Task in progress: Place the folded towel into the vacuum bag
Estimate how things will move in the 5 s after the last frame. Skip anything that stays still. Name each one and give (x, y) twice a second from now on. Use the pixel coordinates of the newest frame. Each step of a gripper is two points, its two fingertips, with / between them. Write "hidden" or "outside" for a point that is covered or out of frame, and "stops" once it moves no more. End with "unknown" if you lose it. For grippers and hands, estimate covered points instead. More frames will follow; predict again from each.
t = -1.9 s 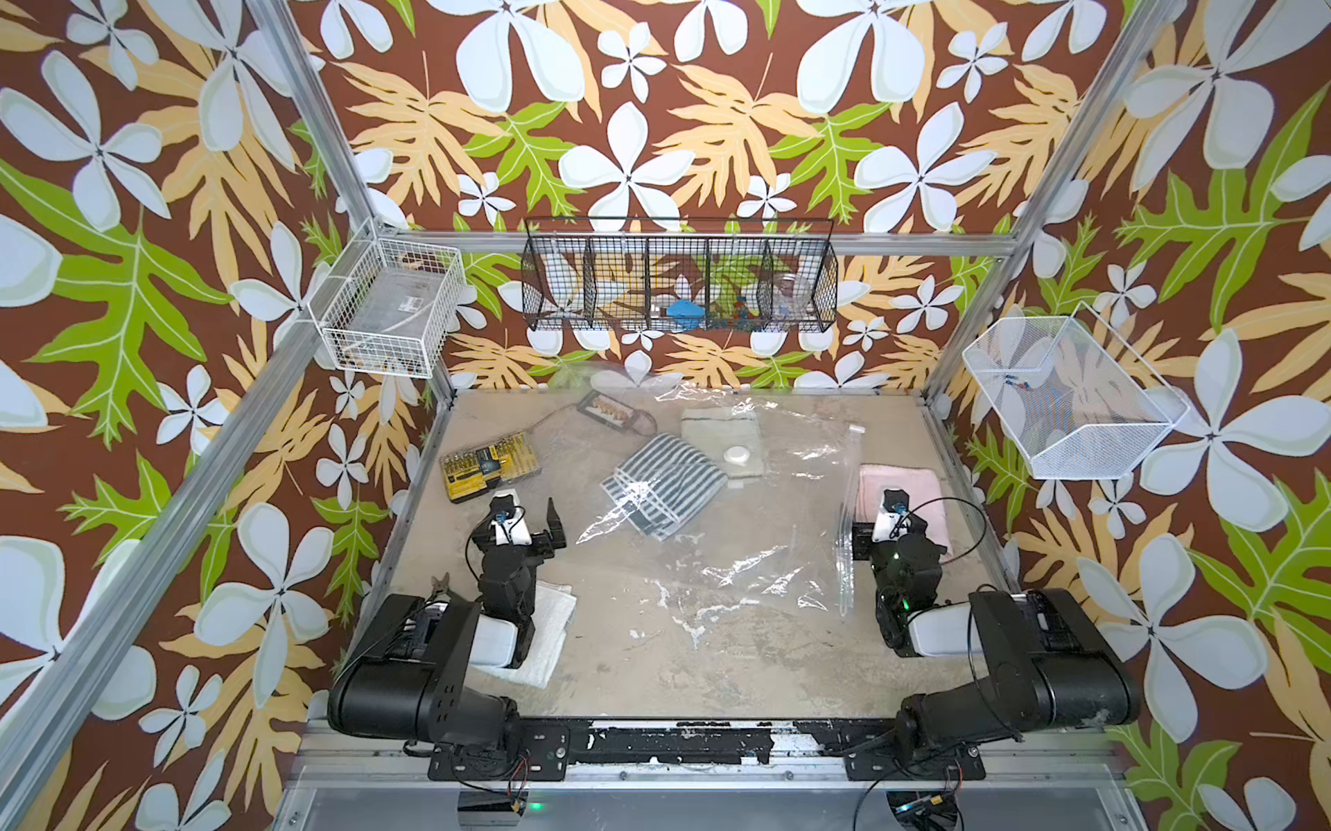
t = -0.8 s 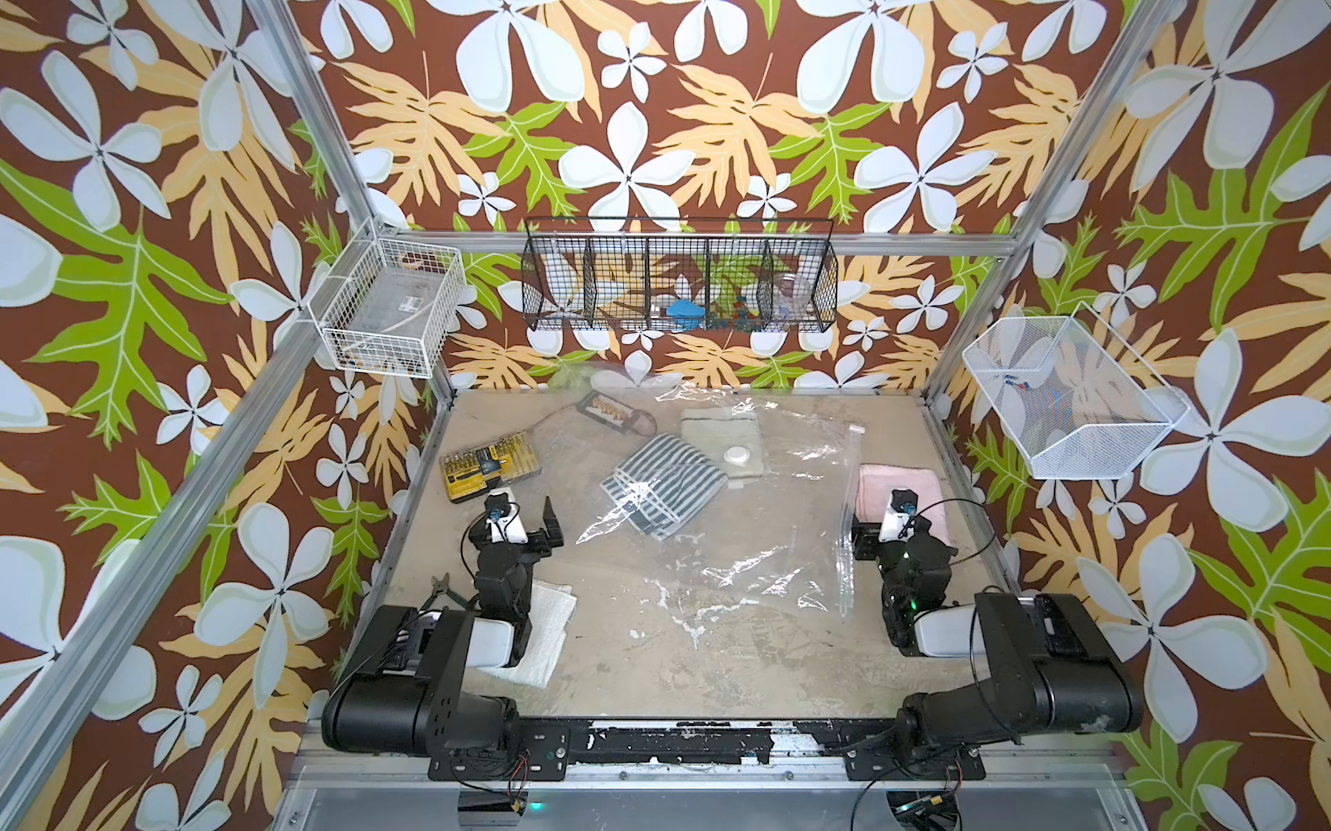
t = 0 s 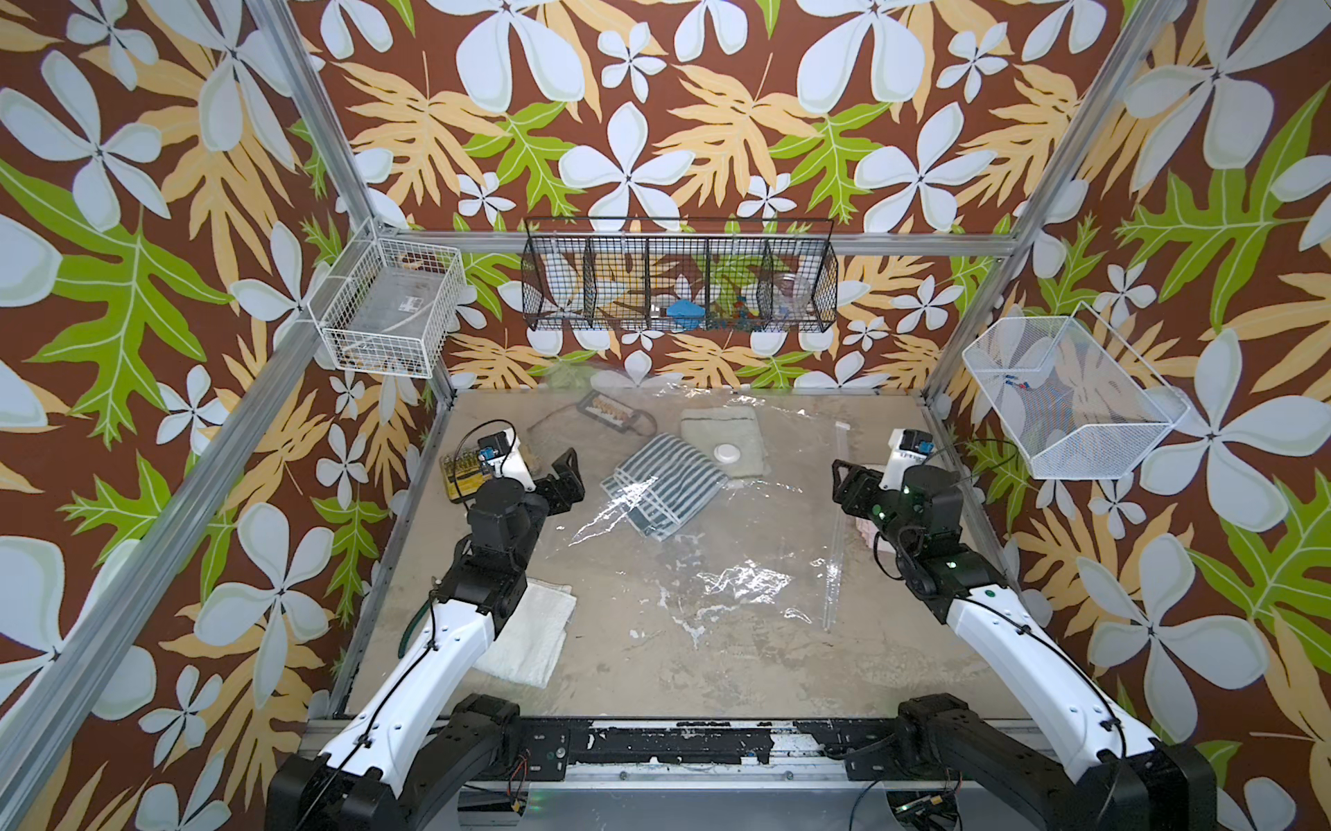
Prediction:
robot's left gripper: (525, 464)/(571, 451) (579, 497)/(615, 490) (632, 545)/(669, 543) (634, 580)/(673, 576) (640, 613)/(677, 606) (652, 565)/(688, 557) (645, 527)/(682, 521) (605, 569)/(643, 559) (608, 592)/(644, 579) (624, 567)/(659, 555) (602, 563)/(638, 551)
robot's right gripper: (837, 462)/(868, 471) (808, 510)/(841, 519) (814, 536)/(854, 545) (820, 549)/(851, 561) (834, 539)/(835, 540) (840, 563)/(841, 563) (776, 597)/(784, 599) (808, 545)/(852, 565) (804, 522)/(818, 530) (828, 574)/(830, 575) (835, 527)/(880, 544)

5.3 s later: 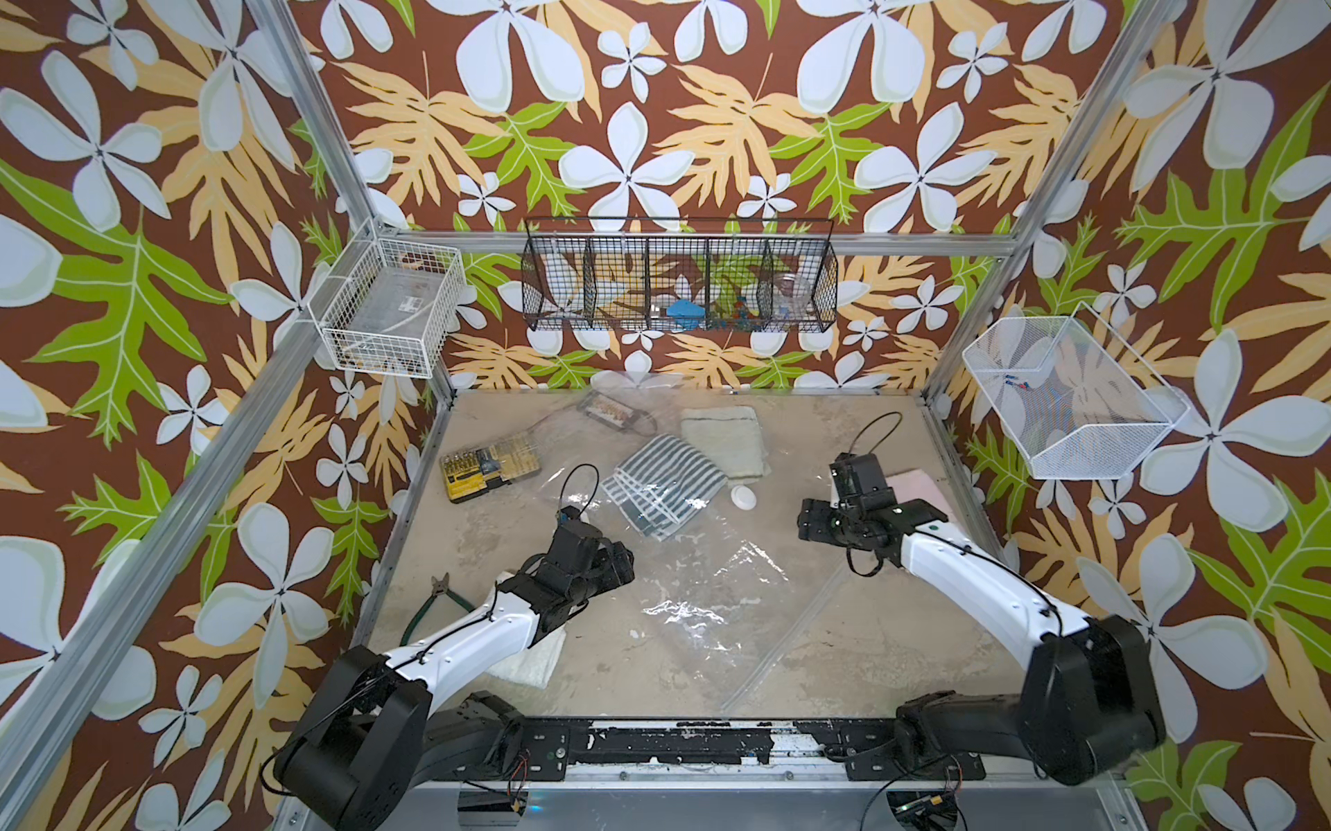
clear plastic vacuum bag: (684, 532) (684, 533) (684, 540) (684, 548) (682, 553) (678, 561) (678, 561) (678, 561) (684, 558) (766, 552) (779, 553)
robot's left gripper: (594, 571)/(630, 556) (607, 558)/(630, 548) (648, 501)/(651, 500) (616, 530)/(632, 529) (596, 560)/(624, 551) (606, 554)/(631, 543) (605, 544)/(630, 533) (606, 550)/(631, 540) (612, 546)/(636, 535) (608, 514)/(634, 505) (587, 497)/(618, 483)
robot's right gripper: (801, 520)/(840, 526) (775, 575)/(807, 577) (734, 594)/(764, 593) (786, 488)/(831, 500) (768, 459)/(805, 467) (774, 471)/(778, 472) (778, 465)/(804, 471) (757, 478)/(783, 482) (773, 480)/(774, 480) (881, 490)/(881, 491) (841, 471)/(874, 475)

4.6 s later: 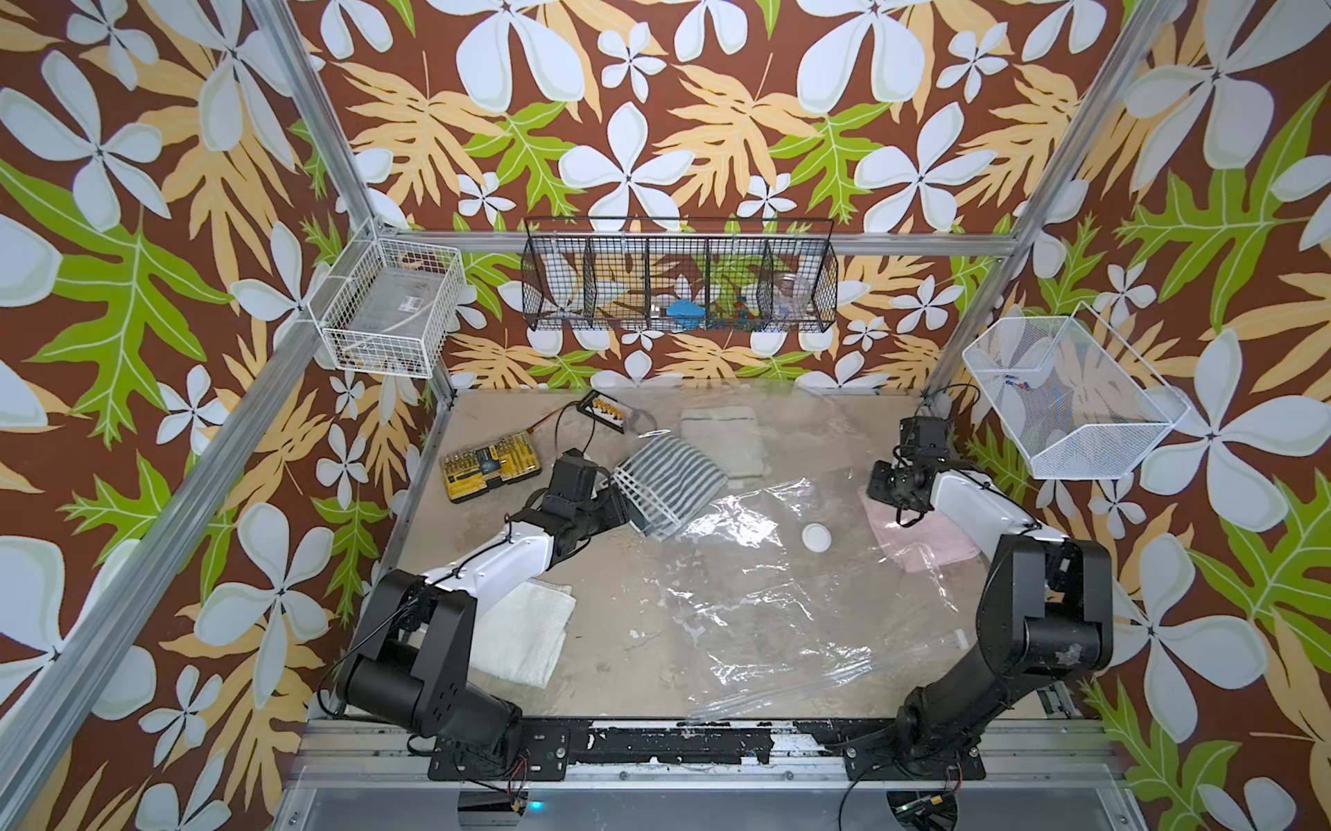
green and white striped towel: (663, 486) (663, 486) (663, 486) (663, 486) (660, 490) (641, 508) (623, 526) stops
robot's left gripper: (601, 512)/(627, 502) (579, 491)/(608, 476) (591, 467)/(620, 458) (581, 469)/(609, 458) (607, 474)/(630, 470) (587, 529)/(594, 528) (548, 523)/(575, 512) (600, 527)/(621, 516) (603, 531)/(624, 518) (567, 564)/(589, 550) (580, 562)/(589, 557)
robot's right gripper: (882, 489)/(886, 491) (791, 478)/(822, 480) (750, 525)/(777, 525) (780, 508)/(805, 512) (781, 511)/(805, 515) (785, 508)/(809, 512) (764, 485)/(794, 484) (697, 534)/(710, 532) (752, 514)/(766, 515) (648, 532)/(671, 524) (660, 576)/(682, 566)

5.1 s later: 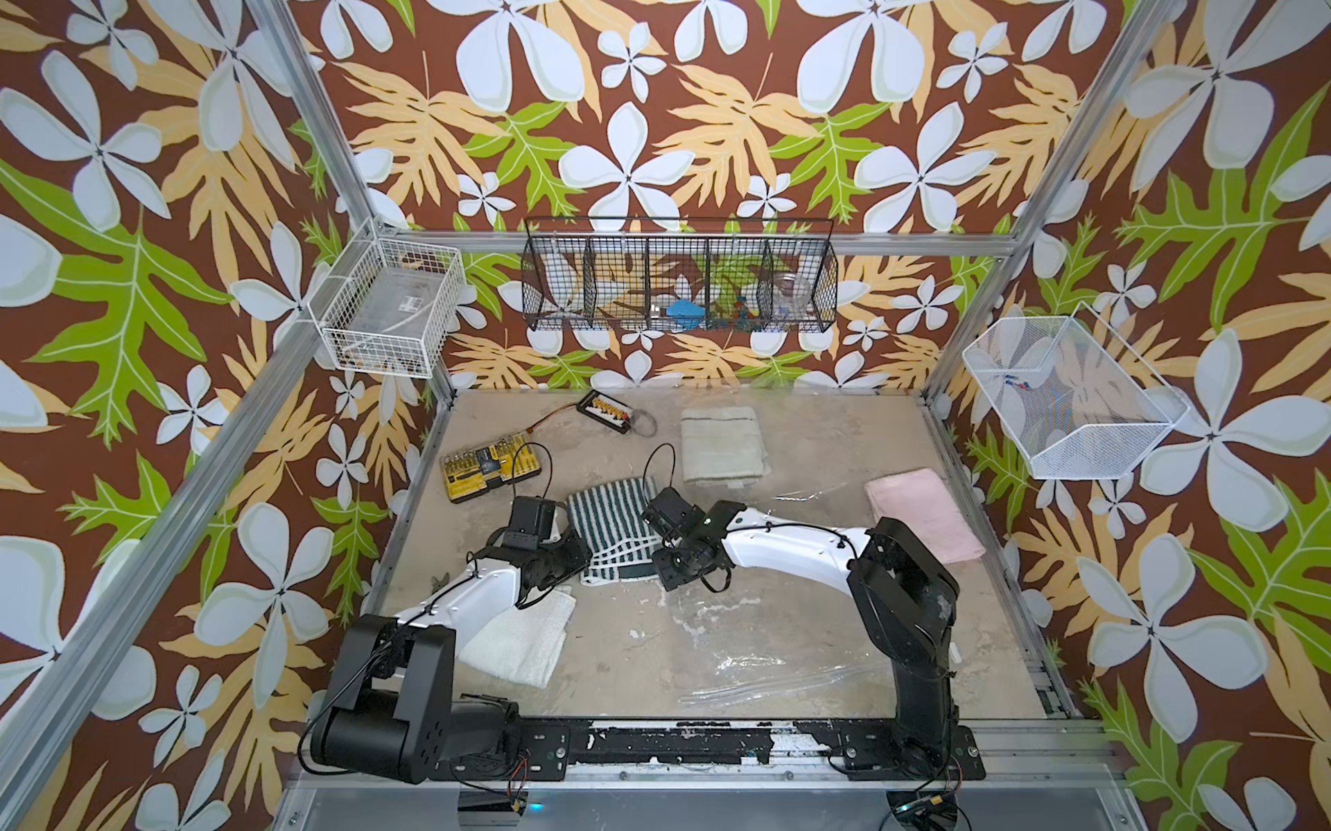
green and white striped towel: (620, 530) (620, 530) (622, 532) (618, 553) (620, 555) (622, 556) (624, 554) (626, 553) (628, 554) (625, 550) (619, 546)
robot's left gripper: (579, 560)/(591, 553) (577, 558)/(589, 551) (586, 534)/(588, 533) (590, 578)/(591, 578) (578, 564)/(592, 557) (603, 553)/(609, 549) (610, 562)/(614, 559) (614, 555)/(619, 552) (629, 552)/(633, 549) (618, 548)/(623, 545) (598, 569)/(603, 566)
robot's right gripper: (662, 575)/(685, 565) (691, 566)/(700, 563) (691, 563)/(703, 560) (669, 525)/(689, 519) (634, 560)/(651, 552) (633, 541)/(661, 529) (643, 539)/(653, 535) (643, 539)/(648, 535) (640, 537)/(646, 533) (632, 550)/(638, 548) (629, 546)/(634, 543)

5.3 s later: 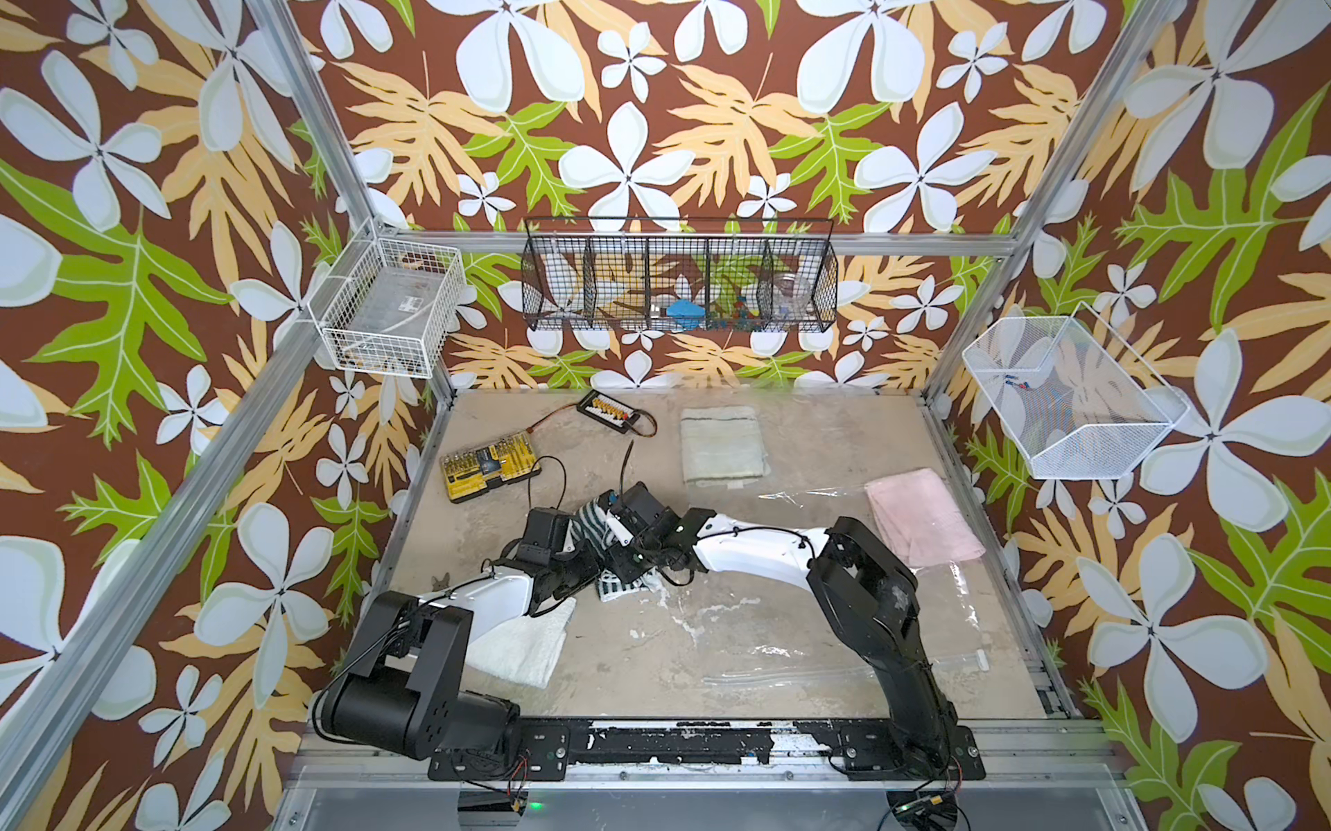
green and white striped towel: (616, 544) (609, 539) (632, 518) (688, 504) (728, 523) (753, 516) (789, 526) (801, 540) stops
clear plastic vacuum bag: (796, 542) (796, 542) (796, 542) (795, 536) (790, 521) stops
robot's left gripper: (601, 568)/(605, 565) (587, 544)/(591, 541) (557, 511)/(564, 506) (589, 523)/(606, 517) (632, 530)/(651, 527) (666, 532)/(685, 537) (705, 624)/(724, 654) (744, 622)/(762, 670) (775, 607)/(792, 656) (778, 591)/(793, 634) (791, 600)/(807, 649)
robot's right gripper: (608, 571)/(624, 559) (606, 574)/(630, 555) (623, 540)/(631, 534) (748, 534)/(757, 533) (731, 546)/(739, 545) (711, 518)/(718, 516) (802, 544)/(811, 545) stops

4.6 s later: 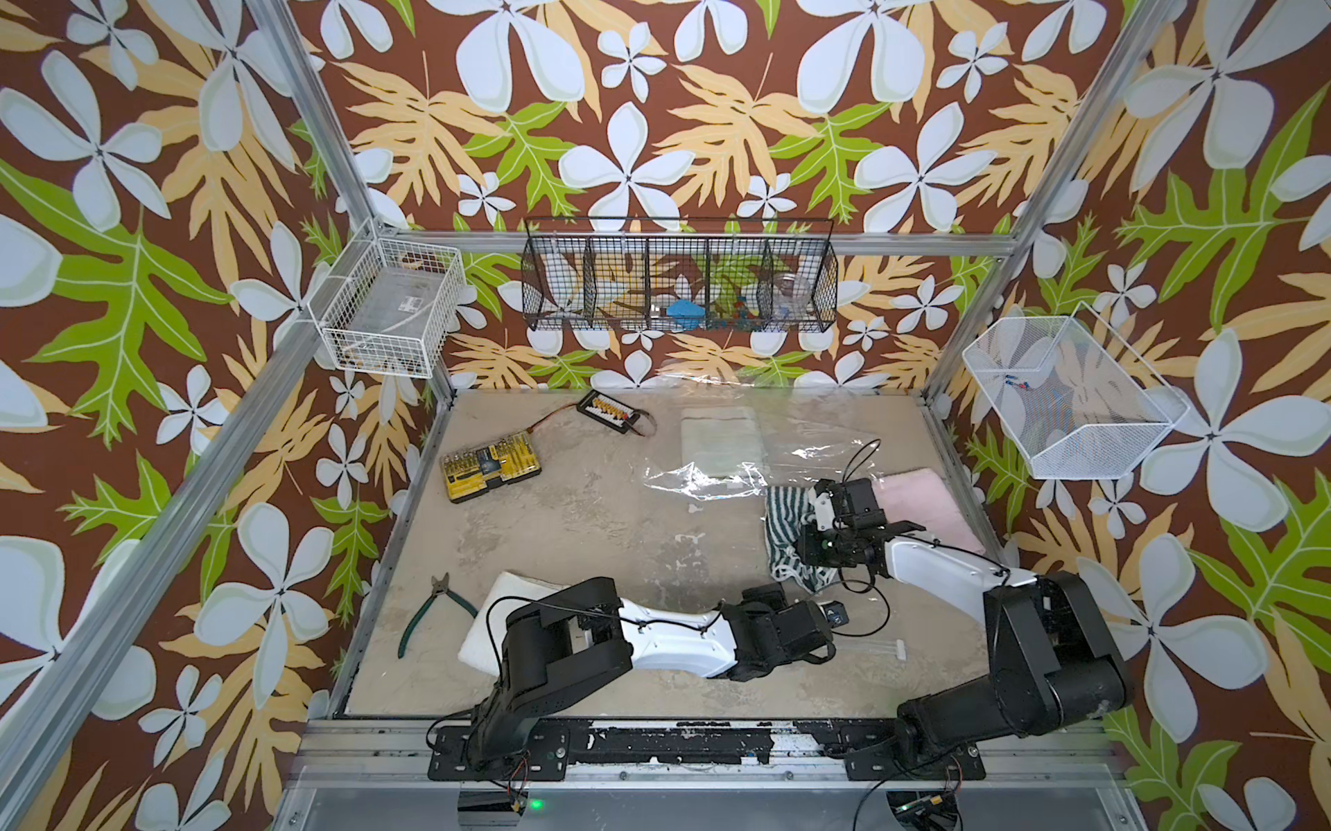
green and white striped towel: (799, 536) (799, 536) (796, 534) (796, 534) (803, 531) (812, 519) (797, 564) (778, 609) (774, 591) (770, 581) (781, 585)
clear plastic vacuum bag: (786, 515) (786, 515) (782, 513) (782, 513) (784, 513) (784, 514) (773, 517) (763, 519) (758, 519) stops
robot's left gripper: (774, 591)/(788, 634) (791, 604)/(807, 653) (787, 590)/(802, 634) (752, 580)/(766, 619) (712, 581)/(720, 598) (737, 578)/(738, 579) (754, 531)/(755, 532) (764, 506)/(764, 507) (768, 550)/(769, 551) (763, 552)/(763, 553) (759, 557)/(760, 557)
robot's right gripper: (796, 551)/(804, 551) (796, 551)/(804, 552) (795, 550)/(803, 551) (795, 549)/(803, 550) (796, 546)/(805, 547) (823, 501)/(832, 502) (795, 563)/(803, 561) (779, 632)/(788, 631) (760, 583)/(768, 582) (747, 577)/(768, 573) (770, 597)/(812, 595)

